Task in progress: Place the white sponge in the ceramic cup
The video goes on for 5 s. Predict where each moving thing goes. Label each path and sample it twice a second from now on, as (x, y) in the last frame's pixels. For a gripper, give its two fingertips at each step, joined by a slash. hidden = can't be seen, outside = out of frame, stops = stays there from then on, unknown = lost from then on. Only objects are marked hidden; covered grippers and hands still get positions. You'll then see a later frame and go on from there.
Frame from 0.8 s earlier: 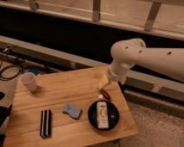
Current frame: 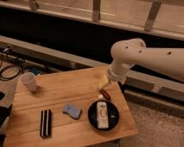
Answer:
robot's right gripper: (100, 89)/(120, 83) (100, 89)/(120, 83) (100, 89)/(120, 83) (96, 89)/(116, 82) (93, 89)/(112, 81) (89, 90)/(108, 82) (85, 91)/(104, 82) (82, 93)/(101, 83) (79, 95)/(98, 84) (76, 97)/(94, 86) (72, 99)/(90, 87)

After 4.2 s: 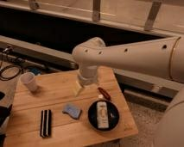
robot's right gripper: (77, 96)/(96, 85) (73, 98)/(92, 86) (71, 100)/(89, 88) (68, 102)/(86, 90) (66, 104)/(83, 91) (63, 105)/(80, 92) (61, 106)/(78, 93) (59, 107)/(76, 94) (57, 108)/(74, 96) (55, 109)/(72, 97) (57, 109)/(74, 97)

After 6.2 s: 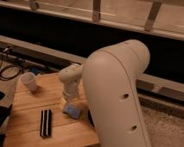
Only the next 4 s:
blue-grey sponge: (72, 111) (72, 111) (72, 111) (72, 111) (72, 111) (71, 108) (70, 105) (68, 102) (67, 100)
robot's right gripper: (62, 111)/(77, 100) (62, 112)/(77, 102) (61, 117)/(76, 107) (61, 116)/(77, 106) (60, 116)/(75, 106) (62, 115)/(73, 108) (67, 112)/(69, 110) (66, 105)/(67, 104) (65, 87)/(66, 86)

